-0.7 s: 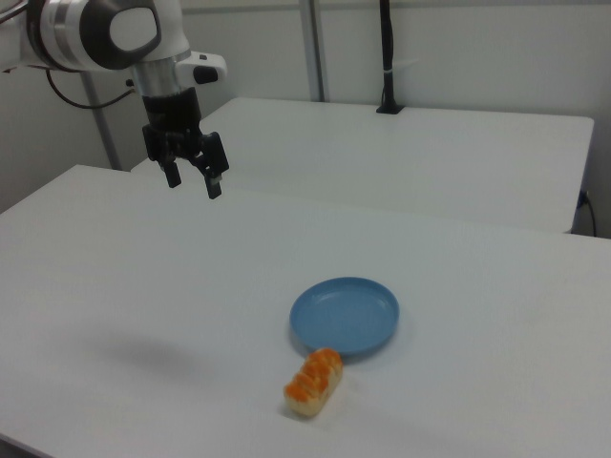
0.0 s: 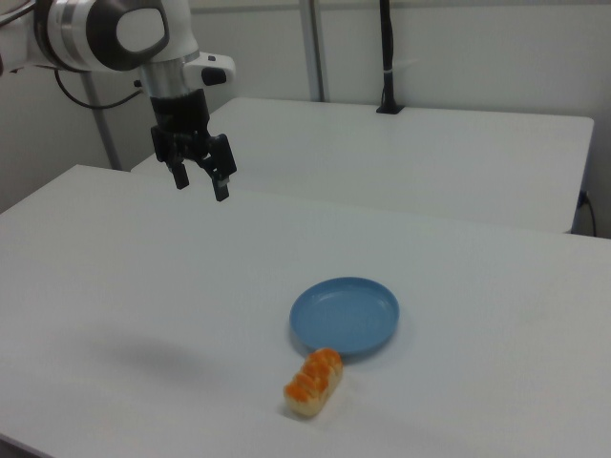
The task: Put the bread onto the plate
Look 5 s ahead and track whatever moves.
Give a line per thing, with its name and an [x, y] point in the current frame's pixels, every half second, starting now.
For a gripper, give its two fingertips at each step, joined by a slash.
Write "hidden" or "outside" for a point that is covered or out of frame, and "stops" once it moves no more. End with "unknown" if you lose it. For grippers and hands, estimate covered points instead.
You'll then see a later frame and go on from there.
orange-topped bread roll: [313, 382] [313, 382] [313, 382] [315, 383] [317, 384] [318, 390] [336, 318] [342, 307] stops
gripper: [222, 199]/[185, 188] [260, 206]/[216, 200] [313, 310]/[260, 297] [324, 399]/[276, 382] [331, 405]/[297, 392] [322, 417]/[300, 411] [344, 329]/[323, 326] [347, 316]/[325, 314] [362, 313]/[322, 311] [347, 274]/[304, 273] [267, 200]/[228, 196]

